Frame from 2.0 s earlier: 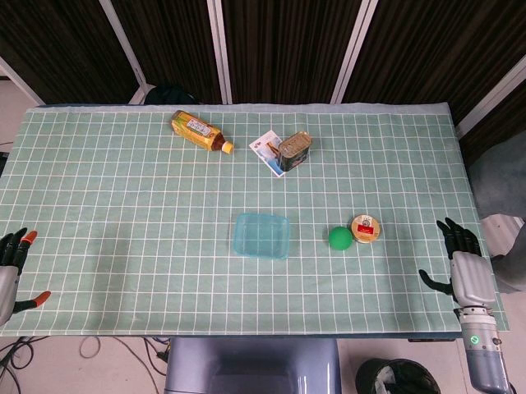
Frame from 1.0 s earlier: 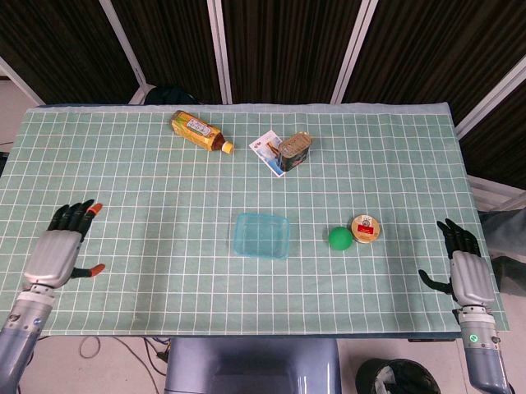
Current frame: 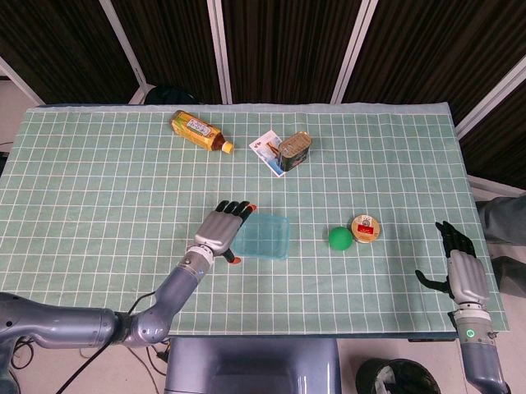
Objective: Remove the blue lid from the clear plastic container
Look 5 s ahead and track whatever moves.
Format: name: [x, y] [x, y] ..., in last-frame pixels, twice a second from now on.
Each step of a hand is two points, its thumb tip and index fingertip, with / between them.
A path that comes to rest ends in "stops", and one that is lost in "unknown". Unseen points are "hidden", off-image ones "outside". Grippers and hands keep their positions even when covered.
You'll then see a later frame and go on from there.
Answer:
blue plastic lid: [261, 236] [262, 236] [265, 234] [270, 238] [276, 247] [278, 252] [283, 256] [285, 257] stops
clear plastic container: [261, 236] [262, 236] [265, 235] [270, 238] [276, 247] [278, 253] [283, 257] [285, 258] stops
left robot hand: [240, 260]/[256, 206] [251, 261]/[267, 209] [261, 259]/[277, 208] [262, 260]/[285, 211] [263, 267]/[294, 221] [263, 273]/[295, 228] [269, 277]/[300, 232] [271, 279]/[301, 233] stops
right robot hand: [416, 271]/[436, 222] [415, 271]/[435, 223] [416, 271]/[437, 223] [411, 273]/[430, 224] [376, 283]/[386, 231] [325, 296]/[330, 244] [308, 292]/[316, 240] [304, 292]/[313, 241] [301, 290]/[312, 239] stops

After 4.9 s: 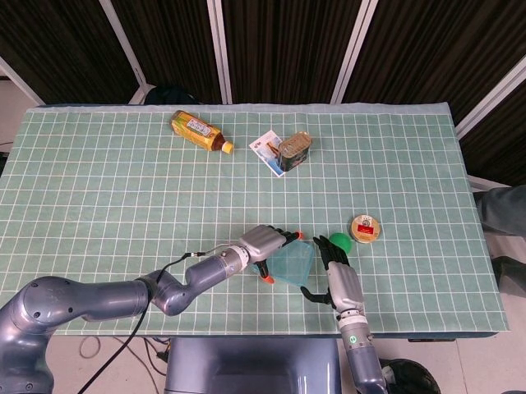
right robot hand: [301, 287]/[314, 237] [299, 287]/[313, 237] [298, 283]/[314, 232] [298, 281]/[315, 229] [298, 278]/[317, 227] [300, 274]/[319, 223] [299, 273]/[303, 248] [295, 274]/[299, 254] [295, 270]/[298, 263] [296, 268]/[300, 265] [298, 268]/[302, 265]

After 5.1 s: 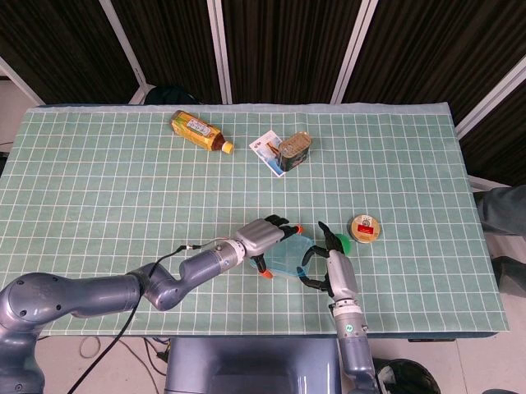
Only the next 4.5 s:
blue plastic lid: [284, 254] [285, 255] [287, 253] [292, 249] [302, 243] [321, 235] [337, 222] [355, 212] [371, 206] [373, 212]
green ball: [339, 245] [339, 245] [340, 245] [344, 245] [349, 244] [351, 243] [355, 244] [368, 252] [371, 256] [371, 256]
small round tin with red label: [365, 228] [365, 228] [365, 228] [365, 228] [367, 227] [367, 227] [367, 226] [370, 225] [377, 225] [377, 225]
left robot hand: [272, 277]/[302, 229] [271, 278]/[303, 230] [268, 275]/[300, 229] [263, 270]/[296, 225] [251, 266]/[288, 222] [255, 250]/[288, 204] [248, 244]/[280, 197] [237, 241]/[267, 191] [220, 241]/[250, 189] [205, 243]/[232, 188]
right robot hand: [298, 268]/[302, 265] [299, 270]/[303, 268] [303, 268]/[307, 265] [312, 261]/[317, 257] [321, 262]/[325, 257] [323, 251]/[330, 255] [338, 237]/[345, 240] [352, 226]/[359, 231] [369, 220]/[379, 219] [371, 230]/[399, 200]

